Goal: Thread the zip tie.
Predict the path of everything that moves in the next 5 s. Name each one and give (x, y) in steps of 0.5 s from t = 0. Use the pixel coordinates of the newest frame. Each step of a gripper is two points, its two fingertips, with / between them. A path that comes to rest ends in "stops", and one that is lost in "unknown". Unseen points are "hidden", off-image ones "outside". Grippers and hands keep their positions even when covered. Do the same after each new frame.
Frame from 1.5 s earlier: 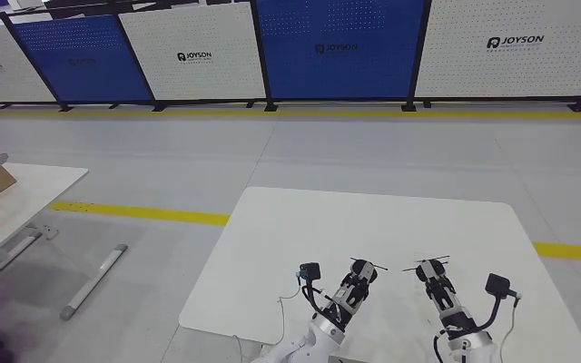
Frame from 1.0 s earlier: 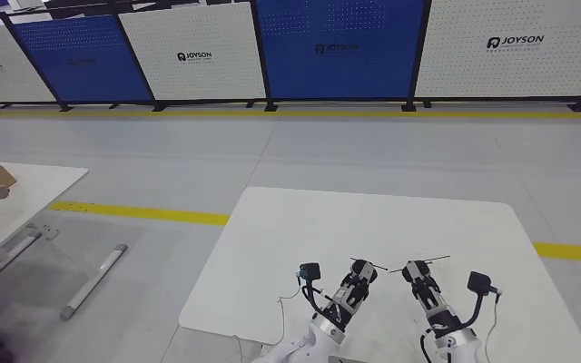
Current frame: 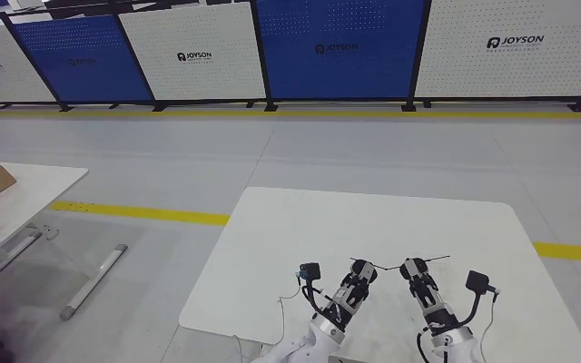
robot's right gripper: (405, 258)/(405, 258) (402, 259)/(402, 259) (402, 259)/(402, 259) (400, 259)/(400, 259) (396, 259)/(396, 260) (396, 259)/(397, 260) (397, 259)/(403, 262) (402, 260)/(402, 260) (398, 260)/(400, 261) (395, 262)/(404, 266) (394, 264)/(400, 265)

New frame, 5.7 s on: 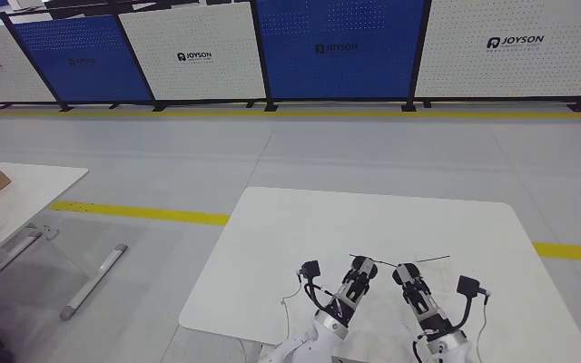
robot's left gripper: (371, 256)/(371, 256) (374, 258)/(374, 258) (369, 257)/(376, 257) (373, 256)/(374, 256) (379, 261)/(379, 262) (379, 262)/(379, 262) (366, 259)/(383, 262) (379, 261)/(379, 261) stops

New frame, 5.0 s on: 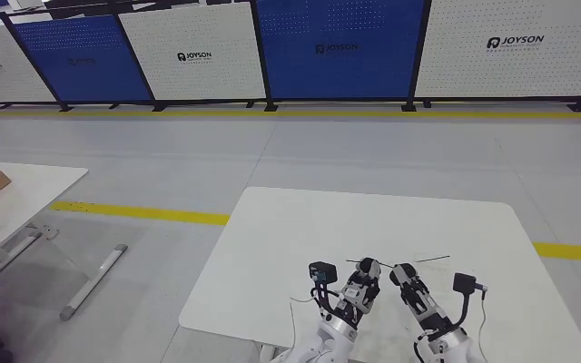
black zip tie: (366, 261) (369, 264) (372, 265) (374, 267) (371, 265) (370, 262) (373, 263) (374, 264) (369, 259) (359, 253) (353, 250)
black zip tie: (397, 268) (397, 268) (397, 269) (399, 270) (399, 270) (399, 269) (399, 269) (399, 269) (395, 263) (387, 256) (381, 252)
robot's left gripper: (376, 258)/(379, 259) (380, 260)/(381, 260) (385, 264)/(385, 264) (386, 264)/(386, 264) (384, 263)/(384, 263) (366, 258)/(391, 266) (375, 258)/(375, 258) (377, 259)/(378, 260) (367, 253)/(368, 253) (368, 251)/(368, 251) (358, 246)/(358, 246)
robot's right gripper: (393, 265)/(393, 265) (393, 265)/(394, 265) (394, 265)/(394, 265) (394, 266)/(394, 266) (395, 266)/(395, 266) (396, 266)/(396, 266) (395, 266)/(395, 266) (389, 268)/(397, 268) (386, 278)/(407, 276) (387, 279)/(408, 277) (394, 279)/(430, 270)

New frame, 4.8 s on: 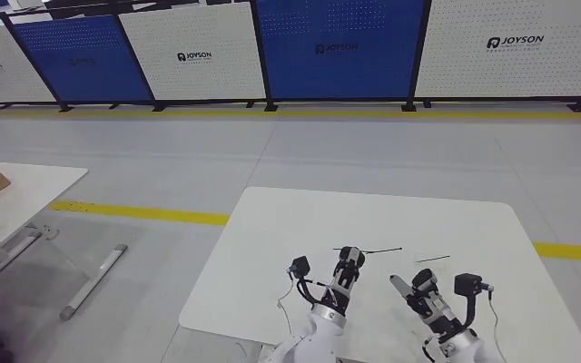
black zip tie: (352, 250) (355, 251) (359, 254) (363, 256) (367, 258) stops
black zip tie: (380, 251) (382, 252) (386, 255) (392, 259) (397, 262) (399, 262) (400, 262) (400, 262) (391, 262) stops
robot's left gripper: (356, 245)/(356, 245) (358, 247)/(358, 246) (362, 249)/(363, 249) (368, 252)/(368, 252) (372, 253)/(372, 253) stops
robot's right gripper: (390, 277)/(418, 272) (396, 278)/(433, 269) (386, 277)/(434, 266) (378, 279)/(423, 266) (377, 277)/(418, 266) (378, 270)/(401, 263) (376, 269)/(395, 262) (377, 265)/(391, 259) (381, 260)/(384, 258) (381, 262)/(382, 262) (378, 266)/(378, 266)

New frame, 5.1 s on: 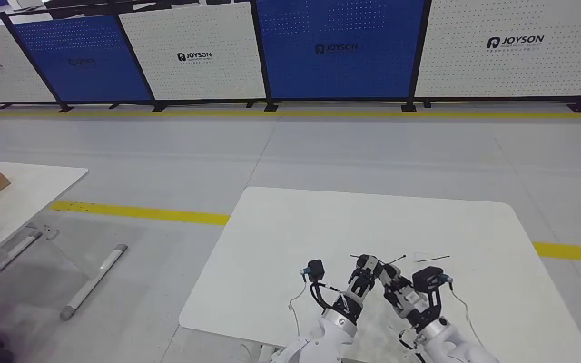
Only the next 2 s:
black zip tie: (369, 260) (373, 259) (376, 260) (369, 257) (350, 248)
black zip tie: (389, 263) (386, 265) (383, 266) (380, 262) (359, 250)
robot's left gripper: (374, 254)/(374, 254) (382, 252)/(382, 252) (385, 255)/(385, 255) (377, 252)/(377, 251) (356, 242)/(356, 242)
robot's right gripper: (377, 267)/(378, 267) (377, 268)/(377, 268) (377, 270)/(377, 269) (379, 268)/(384, 266) (430, 268)/(462, 263)

